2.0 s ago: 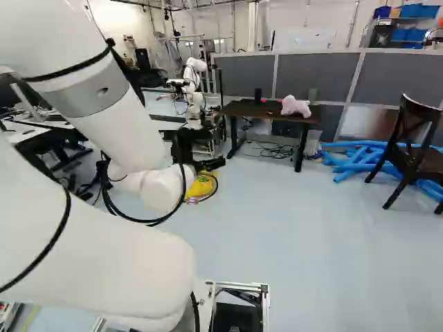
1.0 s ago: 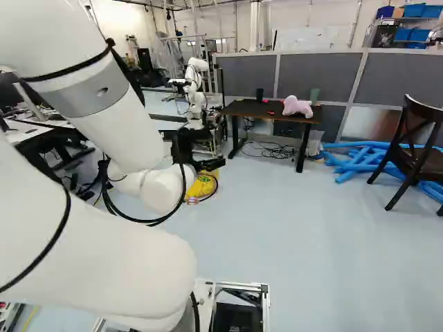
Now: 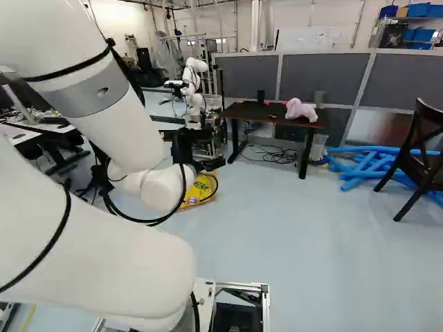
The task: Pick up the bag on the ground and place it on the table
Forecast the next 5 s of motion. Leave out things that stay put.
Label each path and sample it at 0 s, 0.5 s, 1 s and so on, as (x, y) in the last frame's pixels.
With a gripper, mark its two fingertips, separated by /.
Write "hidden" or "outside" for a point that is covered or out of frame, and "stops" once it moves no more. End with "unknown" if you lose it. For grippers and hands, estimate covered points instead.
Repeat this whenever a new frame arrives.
tan tote bag with yellow lemon print: (195, 193) (191, 200) (193, 208) (200, 217) (205, 229) (205, 237) stops
robot's right gripper: (190, 157)/(222, 158) (190, 157)/(222, 158) (190, 157)/(222, 158) (190, 157)/(222, 158) (190, 157)/(222, 158) (191, 156)/(222, 157) (192, 153)/(222, 154) (190, 156)/(218, 157) (187, 161)/(214, 164) (191, 169)/(215, 174) (191, 176)/(213, 183)

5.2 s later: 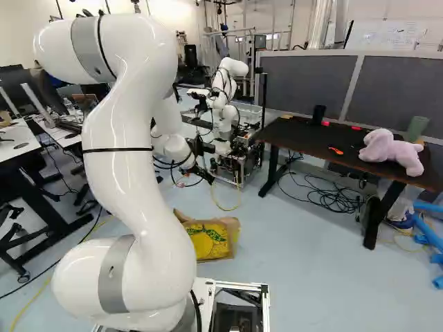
robot's right gripper: (191, 177)/(212, 185) (188, 181)/(207, 190) (186, 183)/(201, 195) (184, 185)/(196, 199) (185, 192)/(196, 206) (190, 197)/(200, 212) (192, 202)/(201, 217) (194, 206)/(201, 222) (196, 209)/(200, 226) (198, 217)/(201, 234) (201, 221)/(204, 238)

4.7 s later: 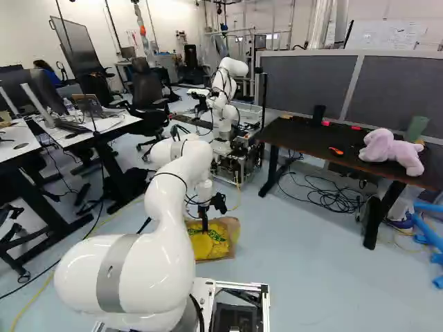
robot's right gripper: (200, 219)/(203, 236) (201, 223)/(204, 237) (202, 232)/(202, 232) (202, 232)/(202, 232) (202, 230)/(202, 231) (201, 227)/(201, 227) (201, 225)/(201, 225) (201, 226)/(201, 227) (201, 228)/(201, 228) (201, 230)/(201, 230) (201, 232)/(201, 232)

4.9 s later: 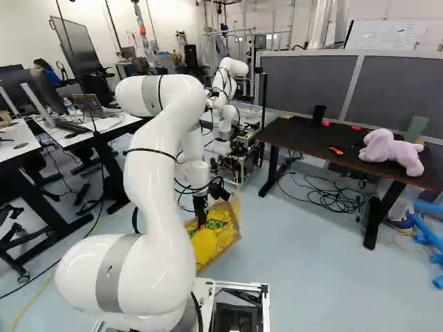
tan tote bag with yellow lemon print: (206, 234) (207, 231) (206, 222) (203, 217) (201, 213) (200, 209) (198, 204) (197, 199) (195, 195) (193, 191) (190, 187)
robot's right gripper: (201, 231)/(201, 232) (204, 227)/(204, 228) (210, 214)/(210, 214) (205, 210)/(205, 210) (200, 209)/(201, 210) (199, 205)/(199, 206) (200, 198)/(200, 198) (198, 193)/(198, 194) (196, 189)/(197, 189) (197, 182)/(198, 182) (196, 178)/(197, 178)

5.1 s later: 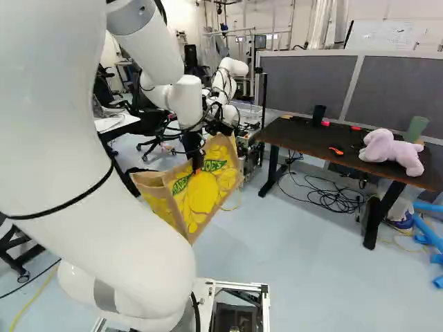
tan tote bag with yellow lemon print: (190, 186) (190, 182) (190, 176) (193, 171) (198, 166) (204, 161) (211, 155) (216, 147) (214, 137) (207, 125) (213, 120)
robot's right gripper: (196, 177)/(196, 177) (196, 171)/(197, 172) (197, 165)/(198, 166) (200, 159)/(201, 159) (207, 154)/(208, 155) (214, 149)/(215, 149) (224, 140)/(225, 140) (235, 128)/(236, 128) (234, 116)/(236, 116) (223, 105)/(224, 105) (232, 100)/(233, 100)

